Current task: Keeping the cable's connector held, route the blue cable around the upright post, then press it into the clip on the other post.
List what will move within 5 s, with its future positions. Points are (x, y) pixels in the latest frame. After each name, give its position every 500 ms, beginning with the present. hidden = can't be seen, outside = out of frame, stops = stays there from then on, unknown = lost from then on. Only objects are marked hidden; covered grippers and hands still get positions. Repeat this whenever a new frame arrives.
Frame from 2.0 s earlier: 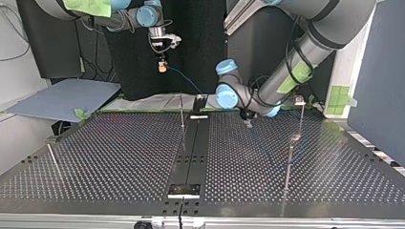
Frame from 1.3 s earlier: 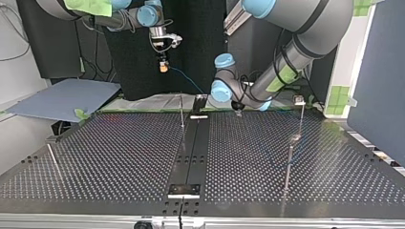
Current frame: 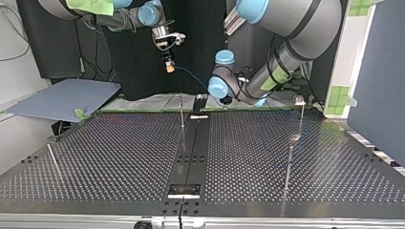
robot's left gripper: (225, 104) (214, 97) (206, 92) (205, 83) (199, 82) (202, 85) (202, 87) (201, 89) (194, 92) (190, 95) (192, 97)
robot's right gripper: (171, 68) (171, 68) (174, 69) (173, 69) (173, 70) (173, 70) (173, 70) (170, 71) (163, 78) (158, 80) (154, 82)

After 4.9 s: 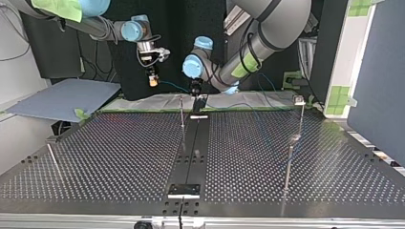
robot's left gripper: (192, 98) (193, 99) (193, 99) (192, 100) (187, 103) (188, 105) (193, 99) (188, 96) (185, 103) (185, 96) (187, 93)
robot's right gripper: (154, 81) (153, 87) (151, 90) (149, 94) (143, 95) stops

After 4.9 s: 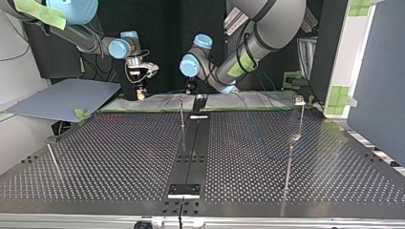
blue cable with connector: (246, 108) (246, 110) (244, 110) (241, 110) (242, 111) (244, 112) (244, 112) (243, 113) (243, 114) (244, 115) (244, 118)
robot's left gripper: (187, 92) (192, 99) (193, 101) (197, 99) (200, 108) (192, 106) (188, 102) (191, 105) (193, 110) (194, 106) (184, 92)
robot's right gripper: (142, 95) (143, 95) (143, 95) (143, 96) (143, 98) (142, 98) (141, 98) (140, 99) stops

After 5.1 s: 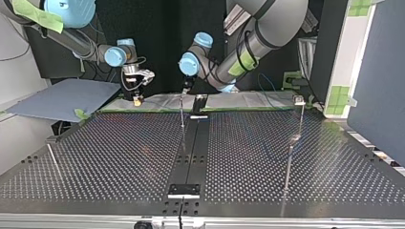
blue cable with connector: (244, 118) (244, 118) (244, 118) (244, 118) (244, 117) (245, 116) (248, 113) (248, 112) stops
robot's left gripper: (184, 89) (184, 90) (185, 91) (185, 90) (180, 80) (184, 78) (193, 79) (201, 79) (203, 82) (204, 84) (206, 93)
robot's right gripper: (139, 101) (139, 101) (139, 101) (138, 100) (137, 104) (139, 100) (145, 90) (147, 80) (148, 75) (152, 70) (157, 68)

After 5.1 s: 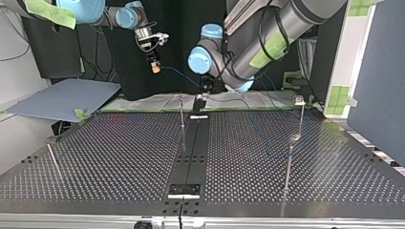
robot's left gripper: (205, 94) (203, 95) (200, 99) (203, 106) (205, 101) (208, 93) (203, 94) (203, 89) (203, 84) (203, 86) (205, 87)

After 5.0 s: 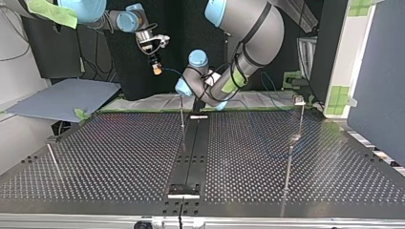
robot's left gripper: (205, 87) (205, 88) (204, 89) (204, 88) (202, 85) (197, 85) (195, 90) (191, 89) (190, 93) (191, 98) (192, 100)
robot's right gripper: (158, 70) (158, 70) (157, 70) (155, 71) (152, 72) (149, 76) (147, 79) (143, 83) (144, 87) (143, 92) (143, 95)

